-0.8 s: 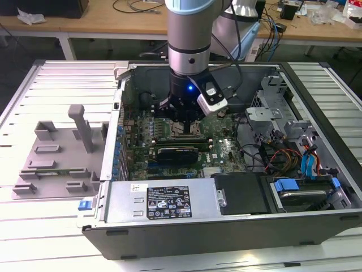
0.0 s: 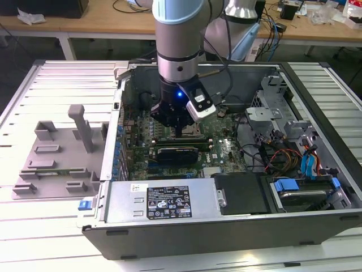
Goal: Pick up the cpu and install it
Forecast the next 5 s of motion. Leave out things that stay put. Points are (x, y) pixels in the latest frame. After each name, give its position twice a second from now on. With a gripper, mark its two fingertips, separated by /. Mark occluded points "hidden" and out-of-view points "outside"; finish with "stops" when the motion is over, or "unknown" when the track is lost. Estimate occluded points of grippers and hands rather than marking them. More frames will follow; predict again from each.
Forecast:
gripper: (180, 135)/(180, 135) (177, 139)/(176, 139) (176, 139)/(176, 139) (173, 139)/(173, 139) (172, 137)/(172, 137) (172, 139)/(172, 139) (172, 137)/(172, 137) (172, 137)/(172, 137) (171, 136)/(171, 136) (168, 137)/(168, 137) (168, 136)/(168, 137)

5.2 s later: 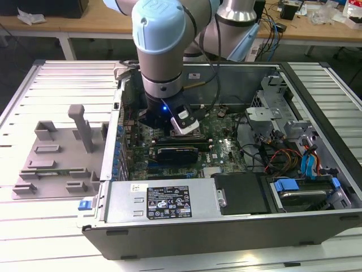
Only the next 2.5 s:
gripper: (168, 134)/(168, 134) (168, 128)/(168, 128) (171, 127)/(171, 127) (180, 126)/(180, 126) (181, 123)/(180, 123) (185, 122)/(185, 122)

